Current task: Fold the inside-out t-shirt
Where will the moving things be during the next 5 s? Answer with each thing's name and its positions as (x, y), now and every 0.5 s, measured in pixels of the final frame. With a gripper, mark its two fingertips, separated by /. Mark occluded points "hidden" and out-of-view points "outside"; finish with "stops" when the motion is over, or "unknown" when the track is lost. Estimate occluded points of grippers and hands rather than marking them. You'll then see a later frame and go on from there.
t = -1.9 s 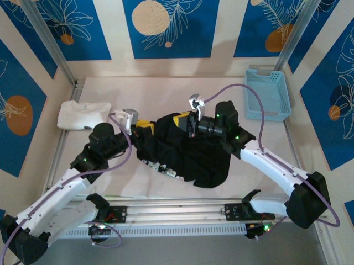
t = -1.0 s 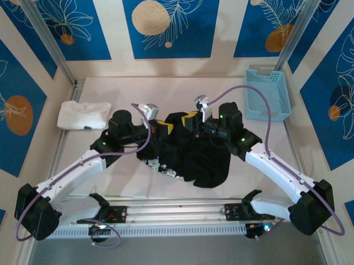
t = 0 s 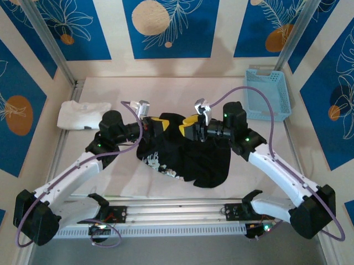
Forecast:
robot's left gripper: (168, 122)/(168, 122) (167, 122)/(167, 122) (167, 123)/(167, 123) (166, 123)/(166, 123) (162, 121)/(166, 125) (160, 122)/(165, 126) (154, 118)/(162, 124) (169, 124)/(175, 131) (178, 121)/(179, 122) (171, 114)/(171, 114) (169, 115)/(169, 115)
robot's right gripper: (180, 127)/(184, 122) (173, 129)/(175, 125) (173, 125)/(173, 124) (173, 124)/(173, 124) (173, 123)/(173, 123) (169, 122)/(169, 122) (171, 119)/(171, 119) (182, 115)/(182, 115) (179, 116)/(179, 116) (188, 122)/(197, 118) (182, 131)/(189, 126)

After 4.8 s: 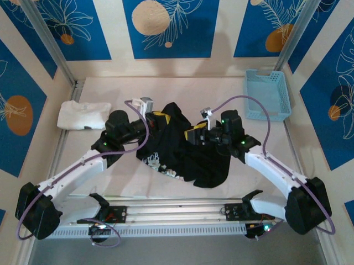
black t-shirt with floral print: (185, 147) (185, 147) (185, 147) (185, 148) (185, 149) (186, 151) (186, 151) (186, 150) (177, 112) (180, 123) (183, 129)
robot's left gripper: (169, 114)/(169, 114) (167, 115)/(167, 115) (160, 113)/(160, 113) (167, 124)/(167, 124) (167, 113)/(167, 113) (156, 144)/(162, 145) (134, 132)/(146, 130) (147, 134)/(149, 134) (143, 92)/(143, 92) (134, 124)/(140, 125) (139, 142)/(149, 143)
robot's right gripper: (186, 132)/(194, 128) (183, 125)/(186, 123) (190, 121)/(190, 121) (198, 131)/(198, 131) (195, 114)/(195, 114) (192, 143)/(197, 142) (196, 120)/(206, 120) (196, 121)/(197, 121) (201, 78)/(201, 78) (217, 117)/(223, 116) (184, 138)/(194, 134)

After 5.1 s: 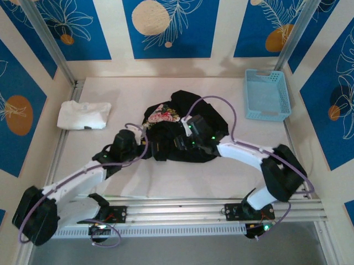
black t-shirt with floral print: (183, 129) (183, 128) (179, 125) (177, 129) (178, 135) (179, 136) stops
robot's left gripper: (145, 143)/(155, 144) (158, 143)/(162, 143) (138, 123)/(138, 123) (130, 120)/(130, 120) (135, 126)/(135, 126) (135, 146)/(135, 146) (135, 150)/(135, 150) (135, 154)/(135, 154) stops
robot's right gripper: (178, 140)/(188, 135) (182, 135)/(183, 134) (191, 120)/(191, 120) (200, 127)/(200, 127) (190, 147)/(190, 147) (179, 154)/(186, 150) (176, 138)/(182, 135) (185, 150)/(186, 149) (180, 142)/(187, 139) (168, 137)/(174, 134) (169, 134)/(169, 134)

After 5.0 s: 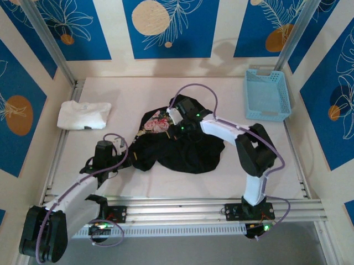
robot's left gripper: (135, 156)/(135, 156) (126, 149)/(135, 148) (142, 137)/(154, 141) (161, 137)/(161, 137) (162, 131)/(162, 131) (161, 130)/(161, 130) (160, 130)/(160, 130) (155, 128)/(155, 128) (149, 130)/(152, 131) (136, 137)/(144, 138) (159, 143)/(162, 144)
robot's right gripper: (169, 133)/(169, 133) (169, 122)/(169, 122) (169, 123)/(169, 123) (175, 126)/(175, 126) (179, 126)/(183, 124) (175, 137)/(180, 133) (167, 138)/(169, 136) (172, 131)/(172, 131) (169, 132)/(169, 132) (166, 128)/(166, 128) (166, 127)/(166, 127)

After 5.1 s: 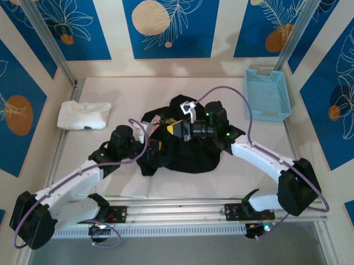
robot's left gripper: (161, 143)/(161, 143) (161, 140)/(161, 140) (164, 142)/(164, 142) (164, 142)/(164, 142) (163, 142)/(163, 142) (163, 142)/(163, 142) (148, 137)/(148, 137) (143, 134)/(150, 138) (162, 142)/(166, 146) (166, 143)/(169, 145) (167, 143)/(167, 143)
robot's right gripper: (169, 127)/(169, 127) (181, 124)/(181, 124) (179, 131)/(181, 130) (172, 144)/(176, 141) (177, 148)/(184, 139) (171, 146)/(175, 140) (172, 138)/(172, 138) (171, 137)/(171, 137) (172, 134)/(172, 134) stops

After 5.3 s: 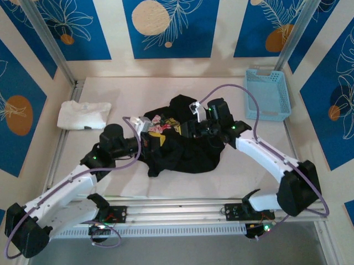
robot's left gripper: (165, 137)/(165, 137) (163, 134)/(163, 134) (162, 133)/(162, 133) (155, 130)/(158, 131) (157, 137)/(162, 140) (159, 133)/(163, 137) (164, 128)/(165, 129) (165, 124)/(165, 124) (162, 127)/(166, 130) (153, 128)/(162, 132) (157, 125)/(164, 128)
robot's right gripper: (179, 129)/(184, 128) (173, 146)/(178, 140) (168, 143)/(168, 142) (168, 138)/(168, 138) (169, 134)/(169, 134) (169, 135)/(169, 135) (169, 137)/(169, 137) (164, 142)/(168, 137) (169, 137)/(169, 137) (173, 137)/(173, 137) (173, 138)/(173, 138)

